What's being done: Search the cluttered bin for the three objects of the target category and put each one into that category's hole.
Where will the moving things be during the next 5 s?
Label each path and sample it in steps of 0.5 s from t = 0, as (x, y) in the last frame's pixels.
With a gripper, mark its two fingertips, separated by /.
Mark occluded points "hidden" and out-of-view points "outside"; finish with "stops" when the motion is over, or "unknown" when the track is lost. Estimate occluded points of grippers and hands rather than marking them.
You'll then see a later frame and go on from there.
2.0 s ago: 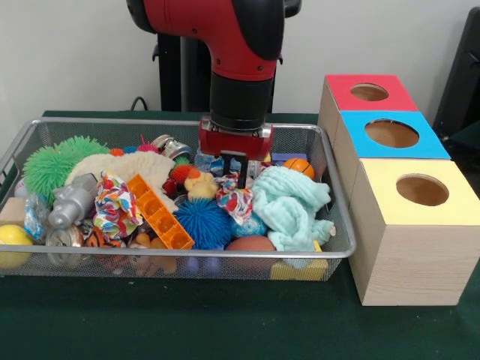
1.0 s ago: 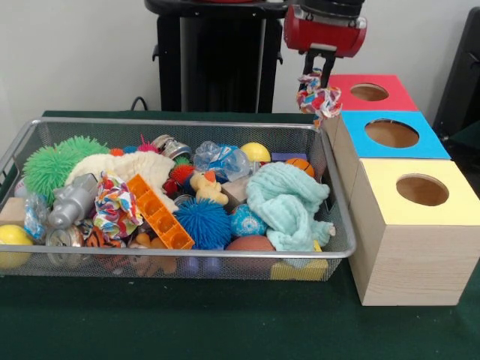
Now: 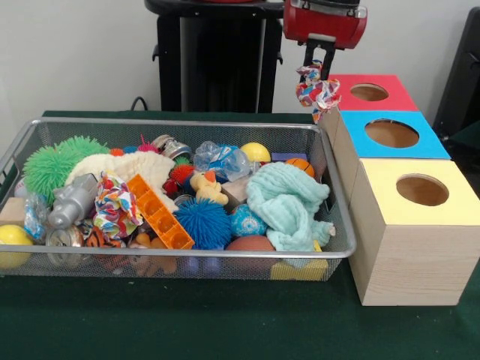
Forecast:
multicolored crumpled paper: (318, 91) (335, 93) (353, 96) (372, 106) (390, 134) (411, 166) (426, 184) (427, 186) (426, 187) (425, 189) (423, 193)
gripper: (307, 91)/(306, 91) (324, 92)/(323, 92) (342, 93)/(341, 93) (361, 104)/(360, 104) (377, 130)/(376, 130) (401, 169)/(400, 169) (417, 190)/(416, 189) (419, 193)/(417, 193) (418, 194)/(417, 194) (416, 198)/(414, 198) (413, 211)/(412, 211)

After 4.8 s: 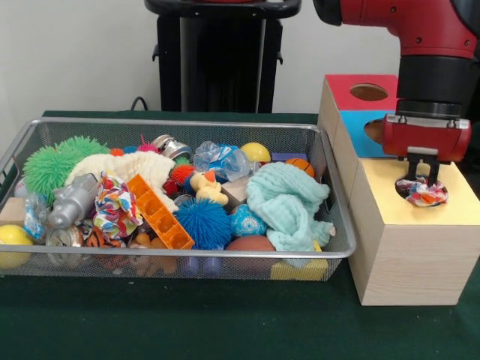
gripper: (413, 208)/(412, 207) (413, 211)/(412, 211) (413, 211)/(411, 211) (412, 213)/(411, 213) (410, 213)/(409, 213) (409, 218)/(406, 217) (416, 228)/(397, 224) (416, 228)/(397, 224) (416, 227)/(398, 223) (420, 207)/(400, 203) (426, 184)/(405, 179)

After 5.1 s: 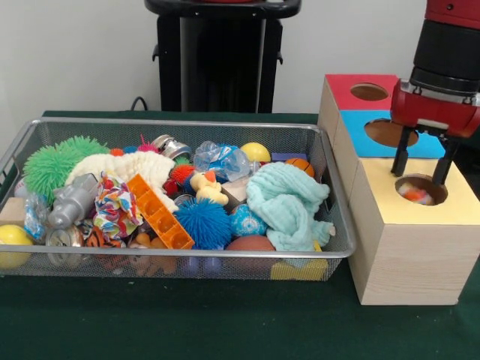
gripper: (427, 181)/(399, 175) (423, 177)/(392, 170) (421, 175)/(391, 168) (374, 135)/(347, 127) (279, 121)/(252, 110) (211, 128)/(183, 116) (233, 147)/(204, 138) (227, 167)/(196, 159) (175, 174)/(141, 164) (120, 176)/(82, 164) (108, 173)/(70, 161)

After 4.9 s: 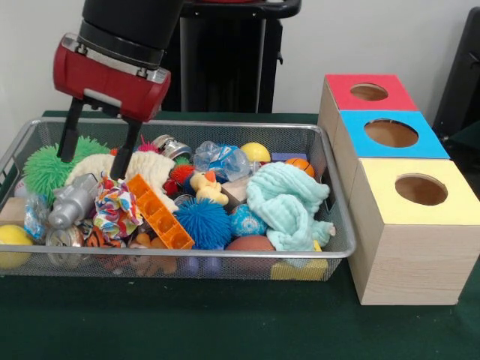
multicolored crumpled paper: (117, 207) (117, 207) (117, 207) (117, 207) (117, 207) (117, 208) (116, 211) (117, 211) (116, 214) (114, 219) (109, 223)
orange toy brick: (159, 214) (159, 214) (159, 214) (159, 214) (159, 214) (159, 214) (156, 214) (156, 214) (154, 217) (152, 225) (147, 229)
gripper: (103, 174)/(65, 161) (144, 185)/(109, 175) (147, 205)/(114, 196) (111, 205)/(78, 195) (124, 199)/(92, 190) (151, 195)/(121, 187) (134, 202)/(105, 195) (131, 205)/(102, 197) (129, 209)/(100, 202) (122, 225)/(93, 217) (116, 230)/(87, 222)

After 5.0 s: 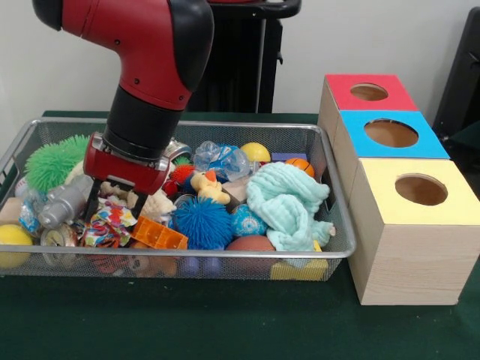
multicolored crumpled paper: (109, 223) (109, 224) (110, 224) (110, 224) (109, 222) (126, 199) (187, 112) (245, 73) (269, 112) (300, 166) (344, 156)
orange toy brick: (147, 229) (147, 230) (146, 232) (145, 232) (141, 231) (151, 225) (154, 221) stops
gripper: (116, 230)/(87, 222) (116, 231)/(87, 223) (115, 234)/(87, 226) (115, 234)/(87, 226) (106, 234)/(104, 233) (111, 221)/(109, 220) (176, 127)/(174, 126) (245, 75)/(242, 75) (267, 118)/(265, 117) (297, 173)/(295, 173) (348, 160)/(346, 160)

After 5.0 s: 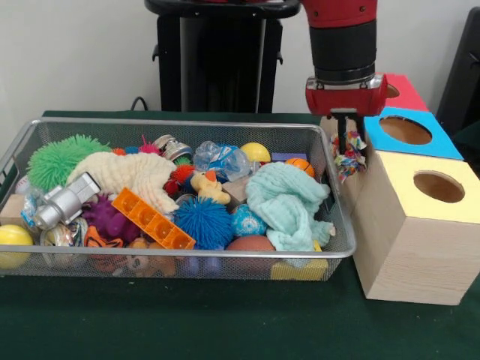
multicolored crumpled paper: (348, 155) (370, 113) (398, 97) (400, 106) (400, 128) (423, 130) (416, 154) (389, 193) (395, 194) (416, 187) (432, 178)
gripper: (351, 156)/(349, 156) (372, 118)/(370, 118) (398, 100)/(396, 100) (399, 111)/(397, 111) (400, 132)/(397, 132) (419, 136)/(417, 136) (417, 156)/(414, 156) (386, 202)/(384, 202) (392, 204)/(389, 204) (420, 194)/(417, 194) (431, 184)/(429, 184)

